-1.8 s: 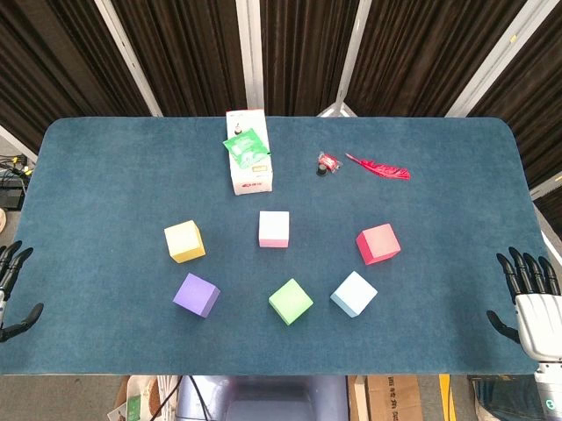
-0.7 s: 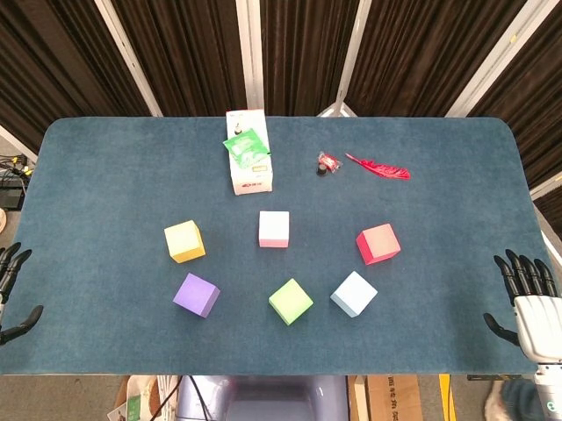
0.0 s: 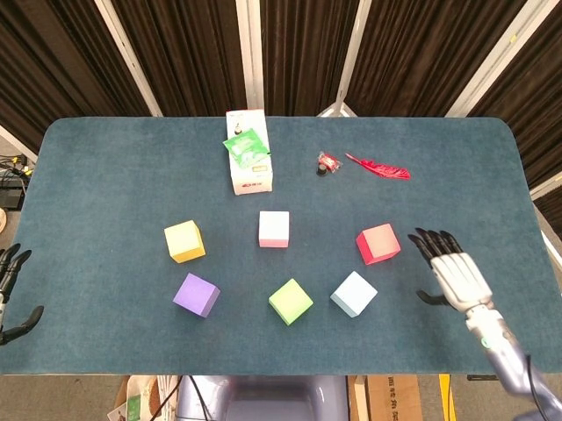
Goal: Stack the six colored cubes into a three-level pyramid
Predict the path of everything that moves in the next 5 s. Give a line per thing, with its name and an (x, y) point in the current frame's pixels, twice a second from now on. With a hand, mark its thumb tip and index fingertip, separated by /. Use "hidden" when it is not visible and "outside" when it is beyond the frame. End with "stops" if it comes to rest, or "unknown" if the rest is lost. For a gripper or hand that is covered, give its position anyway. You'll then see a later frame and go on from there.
red cube: (378, 244) (378, 244) (378, 244) (378, 244) (378, 244) (376, 242) (370, 232) (339, 232) (317, 230) (311, 229) (305, 229)
left hand: (42, 307)/(31, 251) (35, 301)/(22, 246) (33, 299)/(18, 244) (36, 300)/(21, 245) (34, 297)/(16, 243) (31, 294)/(11, 240) (25, 289)/(4, 235) (20, 285)/(1, 232) (11, 282)/(0, 230) (7, 281)/(0, 229) (2, 280)/(0, 228)
right hand: (417, 292)/(408, 235) (385, 269)/(369, 217) (378, 264)/(361, 218) (381, 260)/(367, 222) (378, 260)/(364, 226) (373, 258)/(364, 224) (364, 246)/(359, 213) (329, 245)/(330, 212) (308, 243)/(309, 209) (302, 243)/(303, 209) (297, 244)/(298, 209)

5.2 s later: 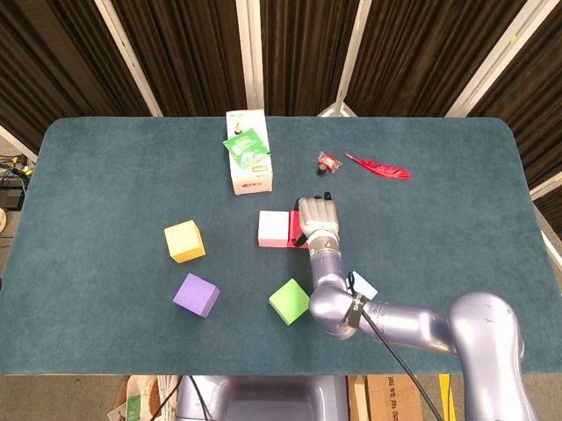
left hand: (0, 279)/(0, 228) (0, 279)/(0, 228) (1, 279)/(0, 228) (0, 279)/(0, 228) (0, 279)/(0, 228) (0, 279)/(0, 228) (0, 279)/(0, 228) (4, 278)/(0, 227) (25, 282)/(8, 228) (46, 282)/(26, 225) (88, 259)/(78, 205)
right hand: (296, 244)/(296, 209) (293, 243)/(293, 209) (293, 243)/(293, 209) (292, 244)/(292, 209) (292, 246)/(292, 209) (295, 247)/(294, 208) (294, 249)/(292, 201) (316, 247)/(309, 192) (406, 254)/(413, 193) (458, 295)/(470, 236) (450, 304)/(459, 248)

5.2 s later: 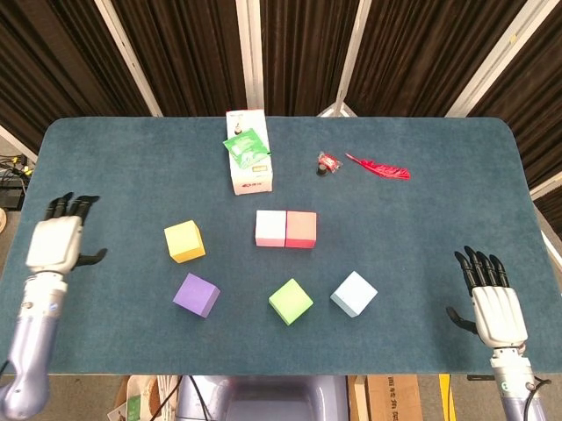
yellow cube: (184, 241) (184, 241) (184, 241) (184, 241) (184, 241) (185, 240) (185, 239) (179, 234) (187, 224) (197, 216) (207, 217)
left hand: (105, 250)/(98, 197) (156, 255)/(154, 206) (177, 259)/(177, 212) (178, 259)/(177, 215) (179, 257)/(178, 216) (180, 256)/(179, 217) (181, 255)/(181, 218) (175, 250)/(175, 213) (180, 237)/(187, 201) (188, 228)/(201, 193) (197, 229)/(210, 195)

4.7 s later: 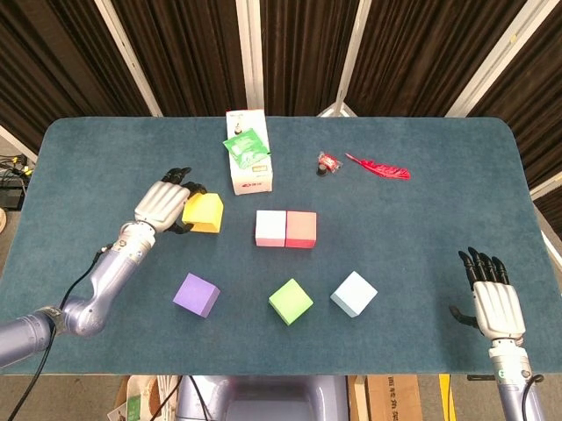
yellow cube: (202, 213) (210, 219) (221, 224) (231, 225) (235, 226) (238, 227) (240, 227) stops
left hand: (191, 225)/(205, 191) (201, 232)/(213, 198) (212, 237)/(224, 203) (222, 238)/(234, 204) (227, 239)/(238, 206) (229, 240)/(241, 207) (232, 240)/(243, 207) (233, 240)/(244, 208) (234, 240)/(246, 208) stops
right hand: (450, 306)/(459, 252) (454, 305)/(464, 250) (457, 304)/(469, 249) (460, 303)/(472, 248) stops

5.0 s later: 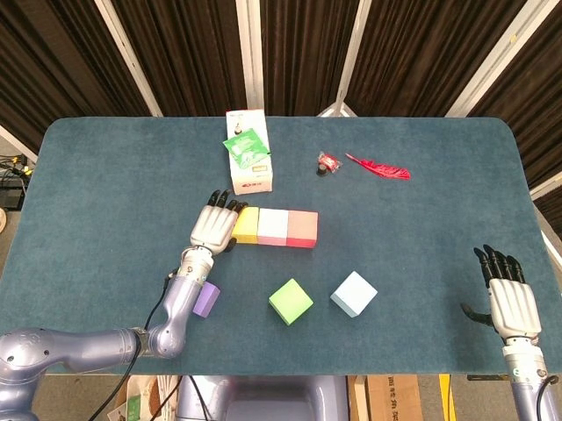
left hand: (235, 239)/(248, 204) (235, 236)/(249, 196) (215, 238)/(226, 202) (206, 243)/(217, 210) (218, 252)/(228, 216) (220, 251)/(231, 217) (194, 240)/(202, 202) (125, 245)/(124, 202) (58, 269)/(47, 226) (61, 275)/(49, 232) (59, 271)/(41, 228)
right hand: (462, 304)/(474, 248) (461, 304)/(473, 249) (459, 305)/(471, 250) (458, 305)/(471, 250) (461, 304)/(473, 249) (461, 304)/(474, 249) (459, 305)/(471, 250) (442, 306)/(449, 250) (408, 300)/(400, 243) (392, 306)/(369, 253) (376, 310)/(348, 264)

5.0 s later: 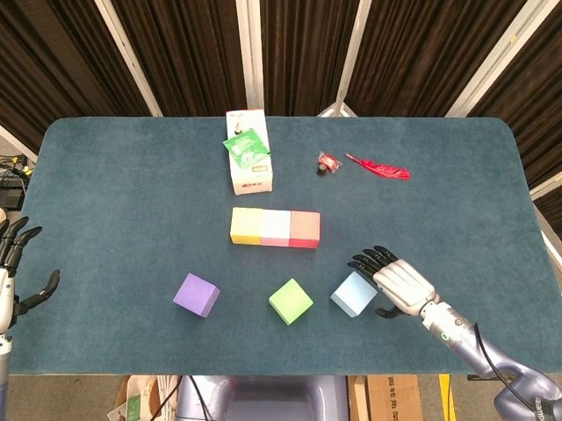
light blue cube: (354, 294) (354, 294) (354, 294) (353, 294) (353, 293) (369, 276) (370, 240) (326, 210) (300, 206) (294, 209) (288, 214)
left hand: (59, 271)/(41, 228) (60, 271)/(43, 230) (62, 271)/(45, 231) (63, 271)/(48, 232) (60, 270)/(46, 233) (48, 267)/(32, 230) (41, 267)/(23, 230) (31, 263)/(12, 226) (23, 259)/(2, 222) (18, 258)/(0, 221) (16, 258)/(0, 221)
right hand: (376, 310)/(348, 264) (371, 308)/(343, 269) (367, 306)/(340, 273) (365, 307)/(339, 275) (366, 306)/(342, 275) (378, 291)/(361, 255) (373, 257)/(366, 218) (325, 229)/(326, 187) (298, 226)/(302, 183) (292, 228)/(297, 186) (286, 233)/(292, 191)

